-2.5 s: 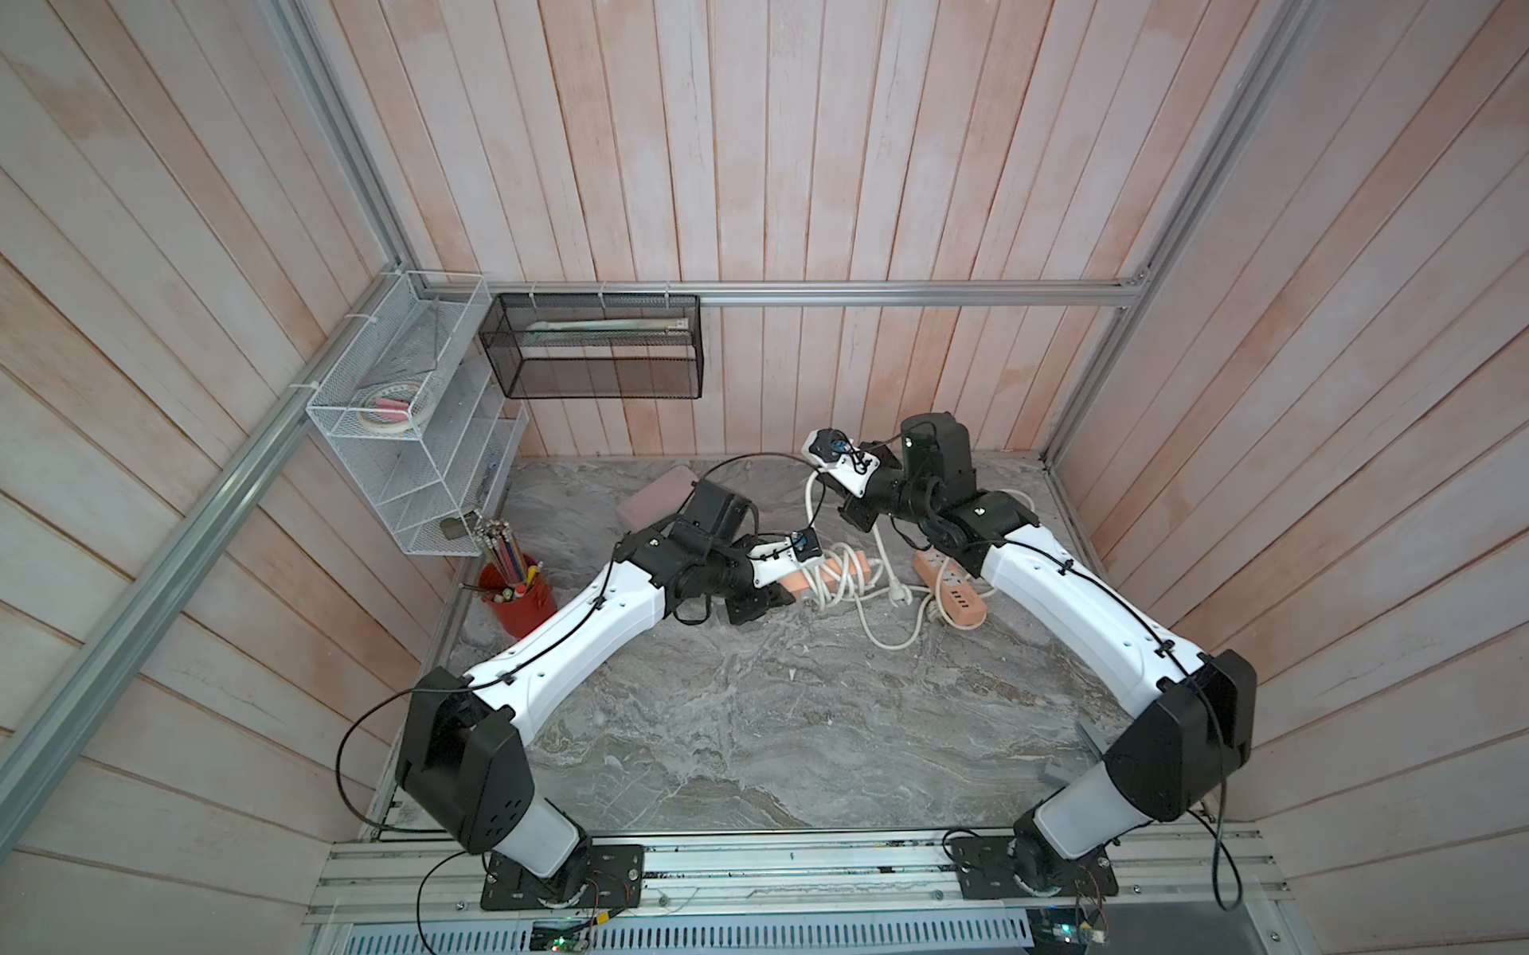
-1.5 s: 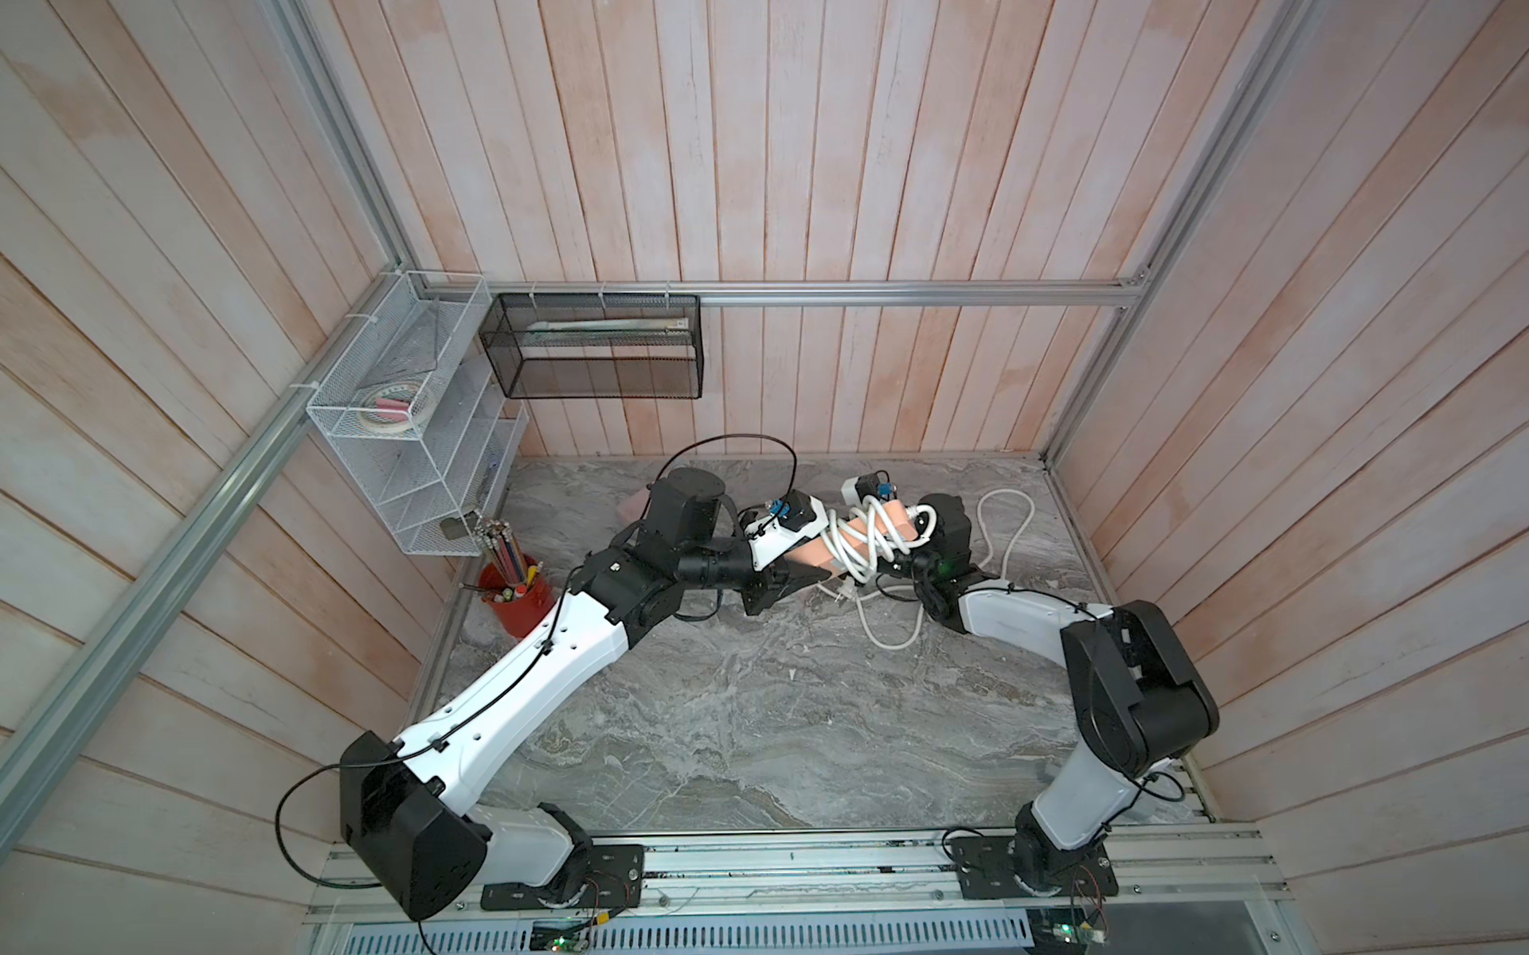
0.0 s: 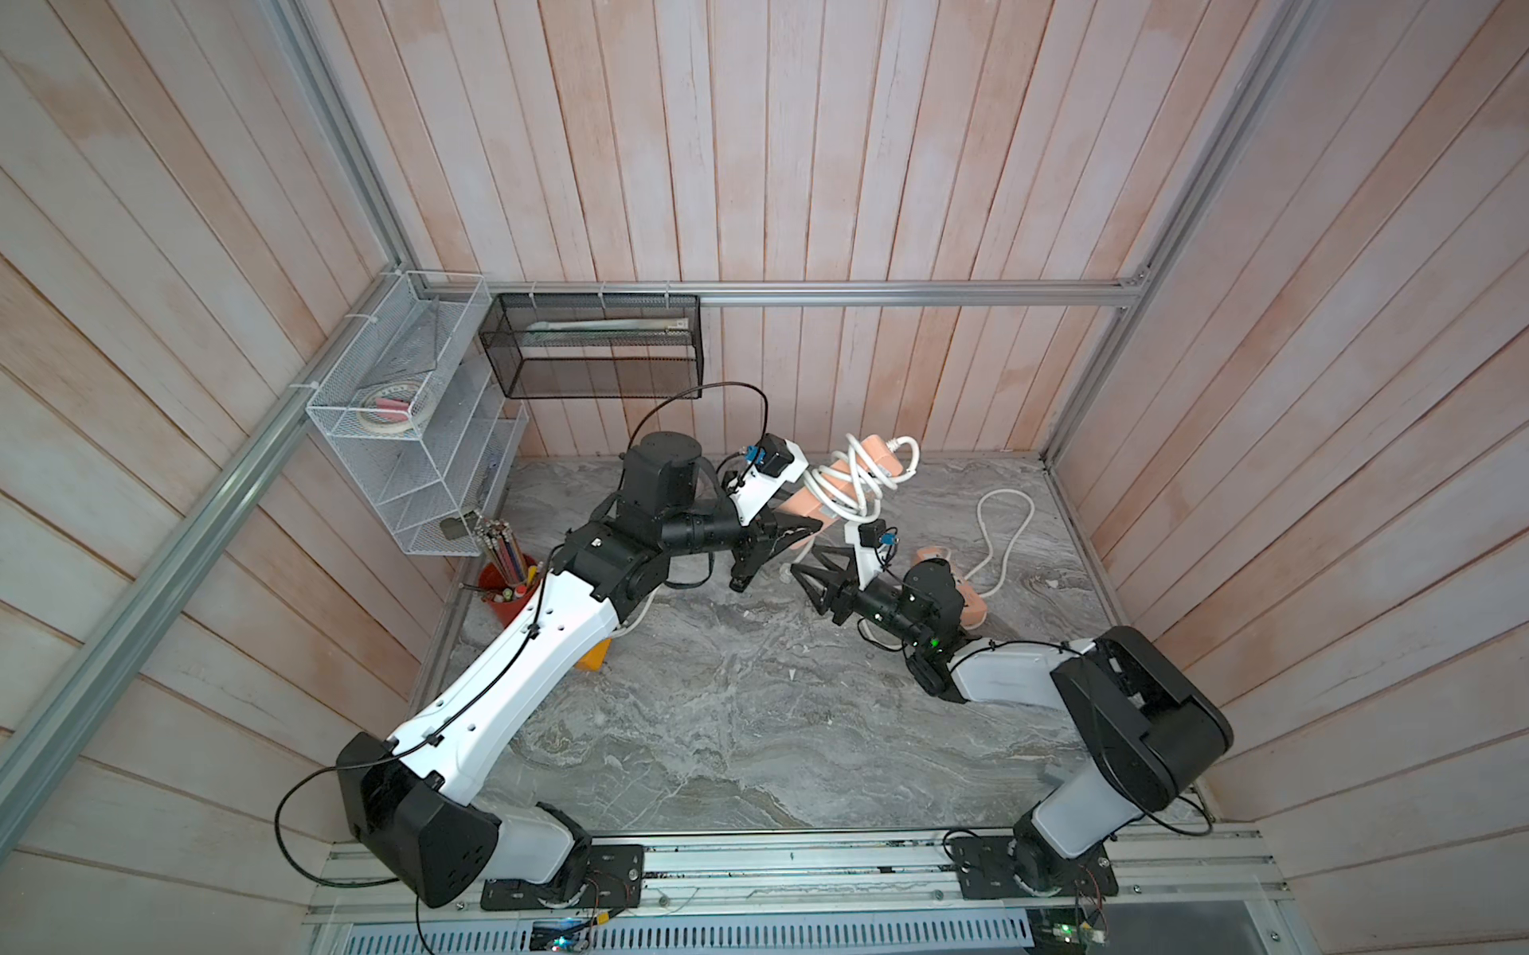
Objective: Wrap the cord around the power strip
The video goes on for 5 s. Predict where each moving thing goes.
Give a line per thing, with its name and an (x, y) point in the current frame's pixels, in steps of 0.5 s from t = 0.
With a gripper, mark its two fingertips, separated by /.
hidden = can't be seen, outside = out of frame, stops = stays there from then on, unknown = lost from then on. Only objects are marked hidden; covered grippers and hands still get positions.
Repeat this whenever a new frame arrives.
salmon-pink power strip: (843, 477) (827, 466) (799, 519) (803, 597) (790, 623) (772, 634) (755, 645) (764, 647) (761, 652) (745, 651) (705, 641)
white cord: (860, 485) (843, 473) (811, 530) (817, 593) (808, 616) (797, 631) (786, 647) (797, 650) (792, 649) (768, 636) (726, 619)
robot's left gripper: (809, 505)/(819, 524) (797, 493)/(809, 510) (742, 544)/(756, 557) (771, 615)/(784, 627) (770, 672)/(782, 683) (749, 656)/(762, 661) (734, 672)/(750, 679) (741, 674)/(758, 683) (737, 674)/(754, 683) (748, 628)/(780, 642) (679, 613)/(710, 612)
robot's right gripper: (792, 566)/(812, 550) (792, 549)/(794, 547) (830, 559)/(833, 556) (808, 538)/(809, 534) (798, 578)/(799, 556) (815, 505)/(842, 483) (829, 604)/(864, 619) (770, 605)/(799, 633) (756, 625)/(778, 650) (731, 614)/(742, 624) (713, 610)/(718, 621)

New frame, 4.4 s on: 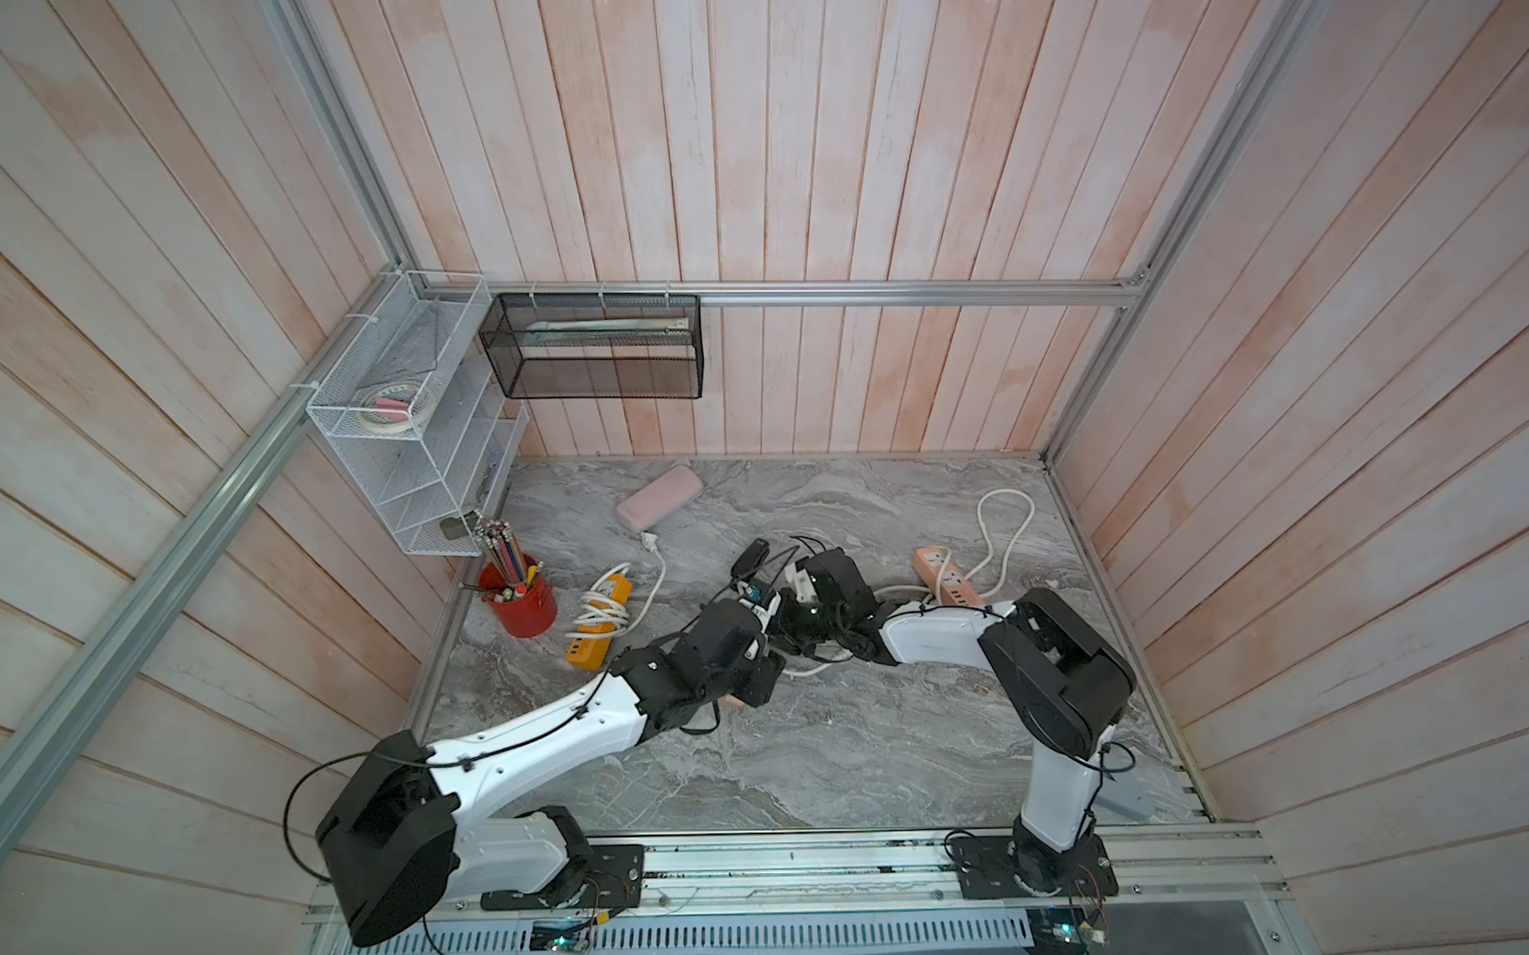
salmon-pink power strip: (755, 654) (705, 640) (705, 647) (708, 642) (707, 638) (700, 641) (693, 645) (686, 647) stops
white cord: (779, 640) (726, 618) (726, 623) (725, 620) (722, 620) (720, 623) (722, 623) (715, 624) stops
robot's left gripper: (750, 647)/(782, 664) (677, 611)/(707, 611) (658, 650)/(699, 634) (688, 677)/(716, 660) (697, 674)/(720, 667) (693, 679)/(724, 677) (677, 683)/(720, 681) (670, 657)/(717, 655) (639, 610)/(692, 610) (656, 546)/(714, 552) (693, 557)/(742, 563)
robot's right gripper: (742, 620)/(755, 632) (713, 607)/(719, 616) (716, 614)/(720, 626) (719, 606)/(721, 619) (726, 604)/(731, 624) (766, 571)/(787, 587) (778, 581)/(805, 592) (781, 577)/(810, 588) (809, 584)/(842, 594) (955, 561)/(1006, 575) (924, 574)/(969, 579)

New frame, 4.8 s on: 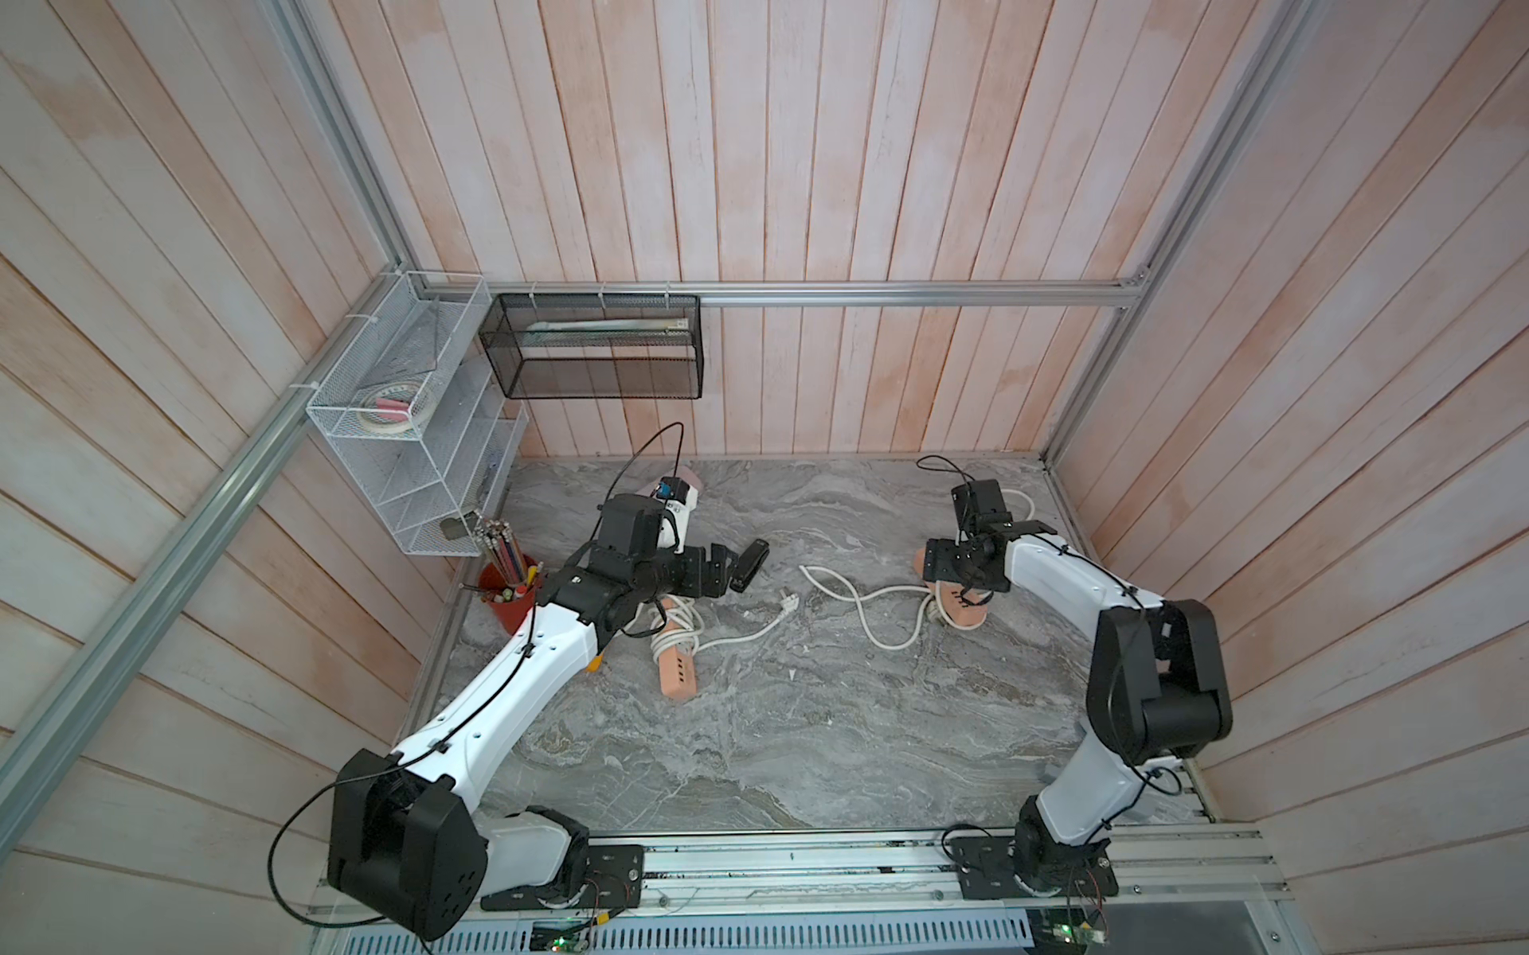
salmon-pink power strip: (951, 590) (947, 582) (933, 490) (929, 462) (966, 440) (935, 459) (911, 483) (907, 505) (919, 524) (924, 540) (928, 556)
white cord: (932, 580) (910, 576) (896, 533) (897, 542) (921, 547) (906, 556) (894, 560) (888, 562) (893, 563) (909, 563) (926, 563)
robot's left gripper: (683, 552)/(736, 559) (701, 550)/(745, 555) (767, 520)/(810, 530) (868, 505)/(902, 523) (932, 564)/(950, 587) (898, 481)/(933, 505) (881, 493)/(918, 512) (885, 502)/(914, 514) (877, 504)/(882, 506) (858, 499)/(859, 500) (760, 536)/(770, 538)
robot's right gripper: (933, 569)/(982, 576) (930, 571)/(958, 574) (932, 455)/(953, 465) (917, 453)/(935, 462) (979, 425)/(998, 438) (928, 458)/(945, 468) (906, 460)/(922, 471) (910, 453)/(925, 465) (926, 455)/(946, 473) (939, 485)/(967, 505) (824, 546)/(857, 558)

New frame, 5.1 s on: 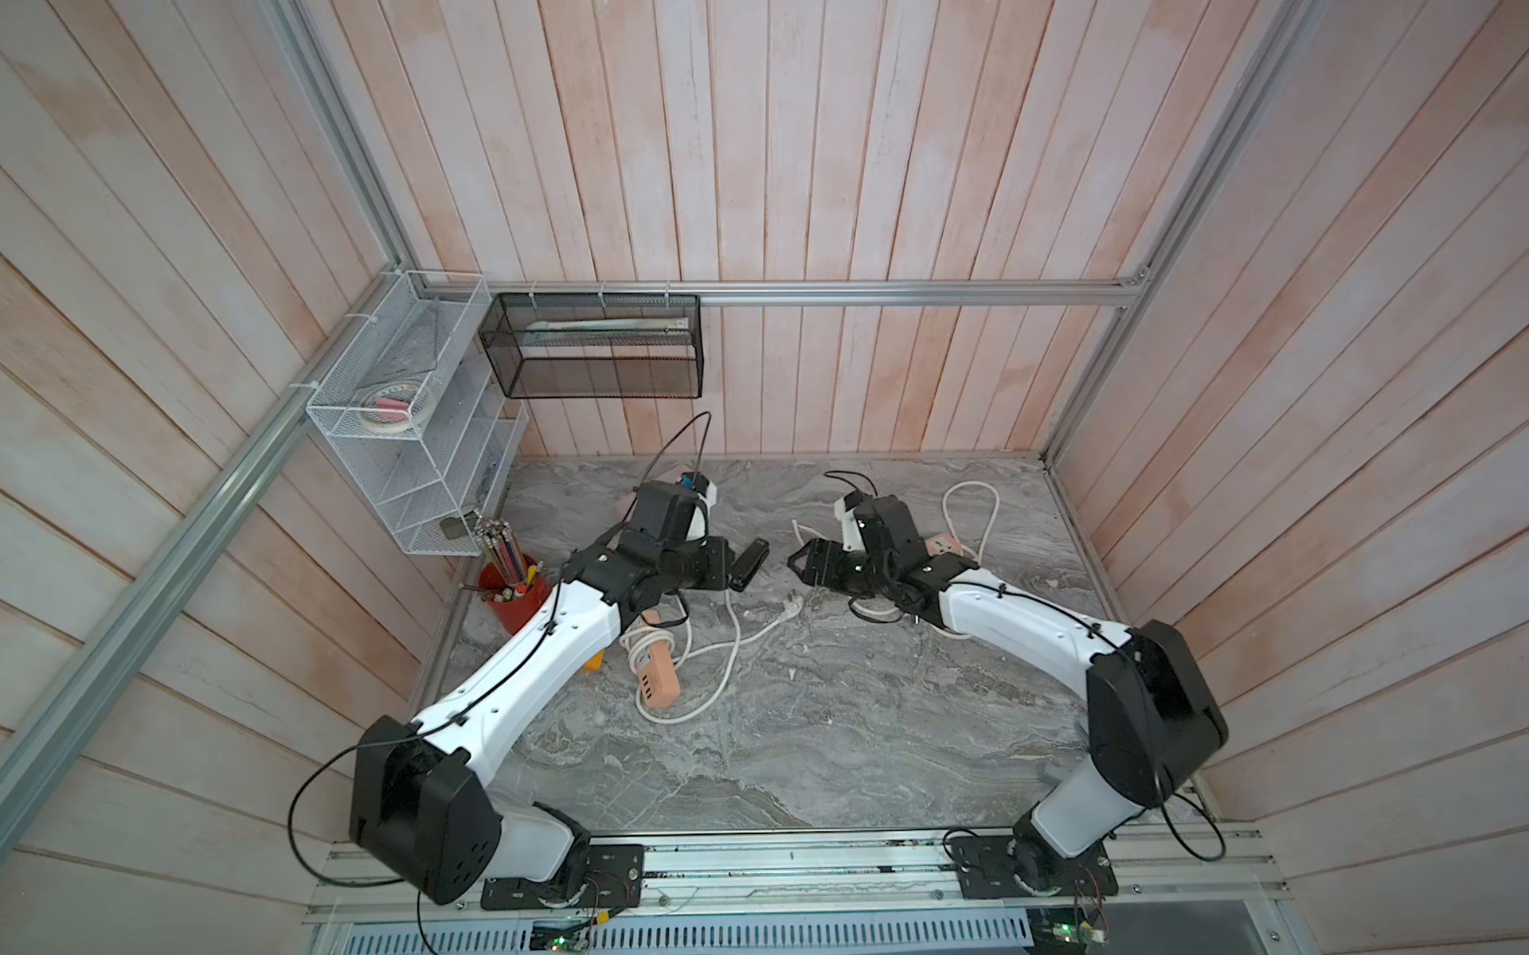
salmon-pink power strip: (655, 659) (655, 659) (653, 659) (671, 645) (701, 622) (732, 599) (771, 569) (805, 533) (817, 520) (806, 539) (806, 513)
white cord: (695, 652) (693, 648) (693, 647) (699, 643) (711, 636) (722, 629) (733, 627) (745, 618) (750, 610) (746, 620) (753, 600)
robot's left gripper: (722, 559)/(735, 559) (644, 668)/(692, 645) (642, 690)/(684, 663) (656, 685)/(683, 666) (674, 659)/(701, 648) (709, 632)/(739, 636) (738, 605)/(768, 615) (750, 515)/(784, 523) (743, 571)/(768, 577) (771, 581)/(793, 581) (789, 546)/(799, 545)
robot's right gripper: (791, 561)/(825, 570) (737, 604)/(769, 610) (732, 617)/(763, 624) (728, 630)/(752, 638) (753, 609)/(779, 619) (741, 572)/(762, 588) (753, 549)/(760, 557) (811, 490)/(812, 491) (828, 479)/(827, 487) (806, 501)/(803, 512) (814, 486)/(806, 498)

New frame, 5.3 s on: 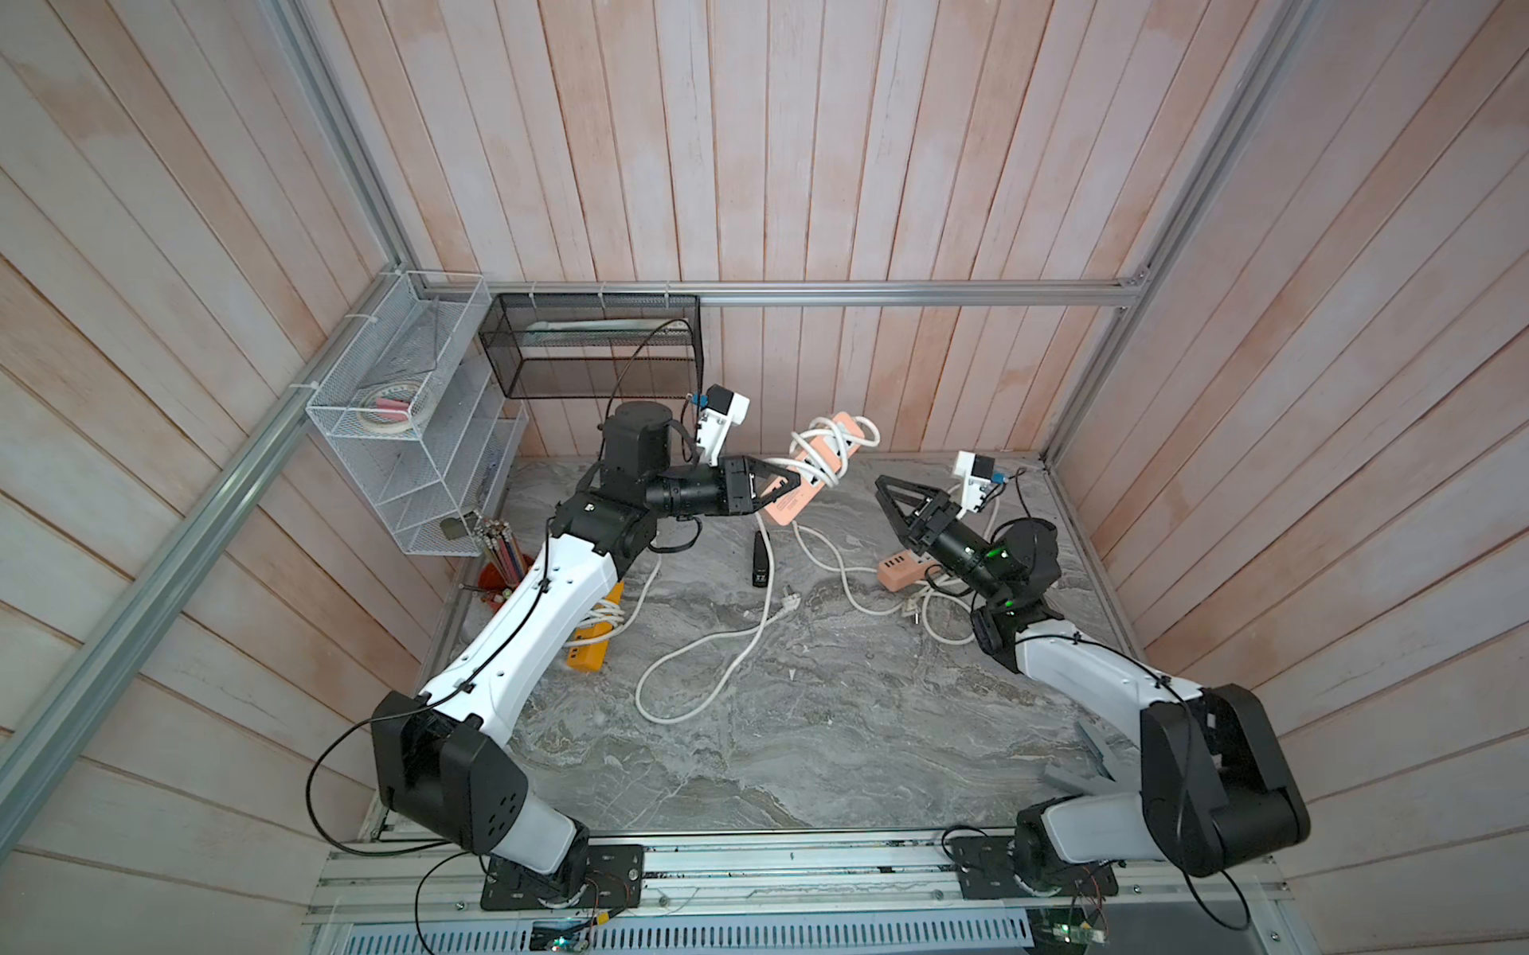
salmon-pink power strip: (815, 470) (815, 444) (756, 437) (750, 470) (814, 544) (836, 527) (821, 446) (799, 460) (811, 495) (851, 502) (792, 430)
white cord: (764, 566) (764, 547) (763, 545) (785, 537) (834, 530) (854, 513) (835, 476) (822, 493) (835, 505) (869, 498) (824, 465)
robot's left gripper: (788, 482)/(798, 480) (788, 456)/(799, 455) (755, 441)/(768, 441) (697, 472)/(714, 479) (784, 552)/(793, 569) (809, 534)/(814, 553) (791, 453)/(802, 470) (720, 395)/(738, 407) (796, 525)/(804, 543) (831, 517)/(837, 537) (779, 442)/(791, 457)
robot's right gripper: (878, 480)/(876, 493) (767, 576)/(787, 588) (755, 580)/(757, 580) (843, 544)/(846, 543) (864, 450)/(866, 448) (830, 463)/(842, 451) (819, 478)/(825, 475) (840, 500)/(843, 498) (861, 411)/(865, 408) (824, 453)/(835, 439) (822, 513)/(823, 512)

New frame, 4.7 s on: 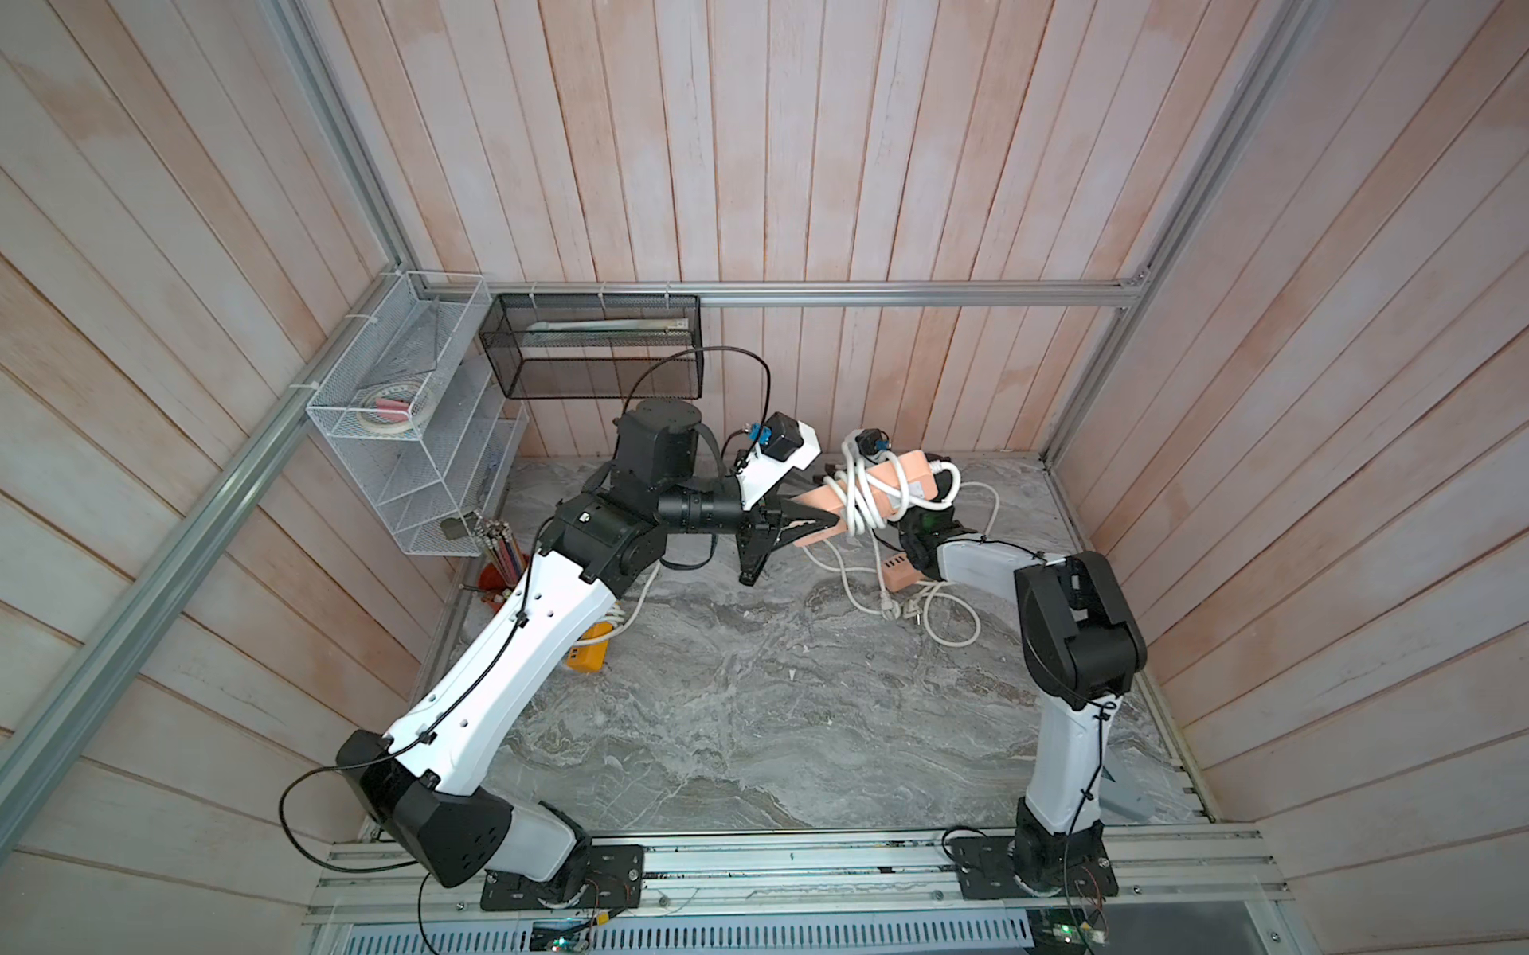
salmon-pink power strip: (860, 499) (748, 384) (764, 497) (841, 550) (839, 533) (833, 512) (825, 490) (820, 473) (825, 475) (830, 478) (836, 482)
white cord: (879, 497) (788, 444) (807, 519) (853, 522) (851, 517) (845, 499) (839, 478) (835, 461) stops
robot's left gripper: (828, 496)/(834, 517) (723, 403)/(741, 412) (748, 518)/(760, 532) (816, 557)/(823, 575) (810, 535)/(817, 552) (785, 504)/(795, 516) (784, 481)/(795, 492) (795, 482)/(806, 493) (796, 482)/(807, 493) stops
robot's right gripper: (814, 477)/(825, 468) (807, 532)/(809, 530) (822, 474)/(824, 471) (807, 450)/(809, 446) (822, 509)/(832, 496) (827, 528)/(828, 527) (781, 548)/(801, 528) (791, 507)/(818, 495) (787, 508)/(814, 498) (795, 520)/(823, 508) (767, 496)/(789, 486)

